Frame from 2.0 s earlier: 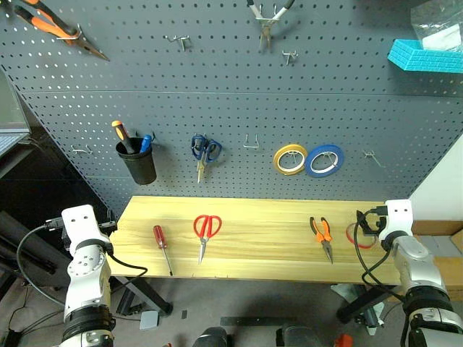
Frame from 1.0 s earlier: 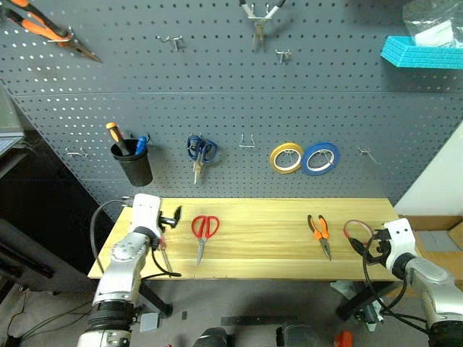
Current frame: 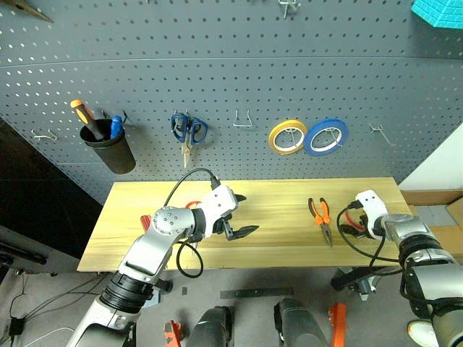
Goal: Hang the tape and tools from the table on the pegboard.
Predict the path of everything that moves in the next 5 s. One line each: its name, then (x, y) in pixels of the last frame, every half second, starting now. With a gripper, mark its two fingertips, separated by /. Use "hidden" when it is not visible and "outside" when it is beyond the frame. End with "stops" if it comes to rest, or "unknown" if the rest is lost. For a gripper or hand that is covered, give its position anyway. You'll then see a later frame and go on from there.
red tape roll: (360, 218) (360, 223) (370, 219) (394, 141) (391, 134) (377, 136) (376, 136) (373, 135) (371, 134) (369, 134) (373, 134)
orange-handled pliers: (322, 220) (324, 220) (323, 218) (323, 217) (323, 217) (320, 216) (320, 216) (319, 215) (318, 212) (311, 201) (246, 132)
left gripper: (247, 198)/(259, 226) (250, 198)/(262, 227) (264, 189)/(277, 218) (279, 171)/(294, 203) (292, 163)/(307, 195) (248, 175)/(260, 204) (233, 175)/(245, 203) (232, 176)/(244, 203) (232, 177)/(245, 204) (211, 174)/(228, 197) (165, 158)/(192, 172)
right gripper: (340, 228)/(362, 215) (347, 233)/(360, 223) (359, 243)/(367, 234) (371, 153)/(381, 150) (375, 140)/(384, 135) (319, 185)/(346, 183) (307, 205)/(331, 202) (310, 212)/(326, 210) (313, 213)/(323, 212) (308, 204)/(316, 202) (245, 143)/(253, 141)

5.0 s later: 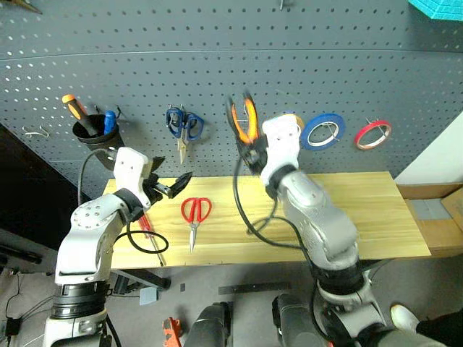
orange-handled pliers: (246, 132) (225, 67) (228, 68) (239, 96) (247, 112) (241, 111) (241, 111) (242, 111) (240, 110) (237, 110) (236, 110)
left gripper: (165, 158)/(192, 172) (172, 144)/(202, 160) (190, 135)/(220, 152) (199, 131)/(227, 149) (196, 146)/(223, 161) (174, 204)/(199, 212) (177, 220)/(198, 225) (186, 224)/(194, 226) (179, 222)/(189, 223) (170, 218)/(185, 221) (173, 208)/(197, 217)
right gripper: (245, 143)/(253, 141) (223, 80)/(232, 77) (226, 82)/(235, 80) (234, 112)/(246, 108) (233, 139)/(255, 129) (221, 202)/(241, 179) (215, 220)/(233, 192) (213, 217)/(230, 186) (219, 214)/(236, 184) (226, 212)/(245, 182) (226, 219)/(244, 186)

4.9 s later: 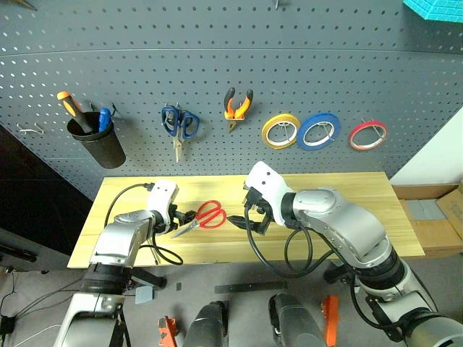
red-handled scissors: (202, 218) (201, 218) (199, 217) (198, 214) (179, 184) (173, 164) (177, 153) (184, 142) (180, 142) (172, 139) (178, 144)
left gripper: (171, 206)/(195, 214) (181, 216)/(202, 228) (186, 222)/(196, 228) (190, 221)/(195, 223) (172, 196)/(178, 197) (164, 180)/(172, 182) (166, 168)/(175, 171) (174, 156)/(182, 160) (171, 158)/(179, 161) (163, 155)/(172, 158) (171, 158)/(184, 164)
right gripper: (226, 218)/(245, 185) (225, 223)/(241, 189) (227, 224)/(242, 189) (232, 221)/(247, 186) (233, 219)/(245, 183) (230, 222)/(241, 183) (220, 212)/(233, 172) (205, 189)/(221, 148) (203, 189)/(220, 149) (203, 189)/(220, 149) (193, 174)/(214, 132)

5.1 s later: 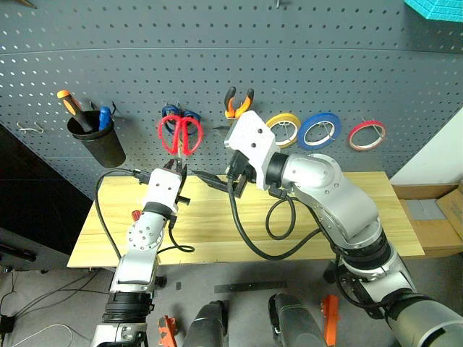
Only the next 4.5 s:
red tape roll: (367, 135) (365, 134) (372, 131) (372, 122) (372, 123) (373, 124) (367, 130) (363, 136) (358, 139) (354, 144)
orange-handled pliers: (237, 109) (234, 108) (237, 103) (231, 95) (233, 94) (234, 93) (235, 100) (239, 108) (236, 113) (235, 118)
red-handled scissors: (179, 145) (176, 137) (169, 130) (161, 125) (166, 124) (171, 122) (171, 127) (171, 130) (175, 135) (179, 141)
red-handled screwdriver: (144, 233) (142, 233) (142, 231) (137, 229) (124, 195) (112, 160) (35, 56) (49, 57) (78, 93) (108, 128)
left gripper: (172, 159)/(186, 165) (150, 203)/(184, 205) (124, 215)/(147, 216) (130, 215)/(139, 215) (120, 183)/(128, 182) (109, 152)/(116, 149) (25, 39)/(33, 36) (45, 39)/(52, 36) (84, 71)/(104, 72) (128, 101)/(164, 107)
right gripper: (191, 171)/(213, 129) (213, 206)/(232, 171) (197, 217)/(213, 187) (192, 212)/(207, 181) (188, 196)/(205, 161) (183, 179)/(203, 141) (178, 160)/(198, 122) (173, 158)/(193, 119) (191, 163)/(212, 127) (213, 169)/(235, 136)

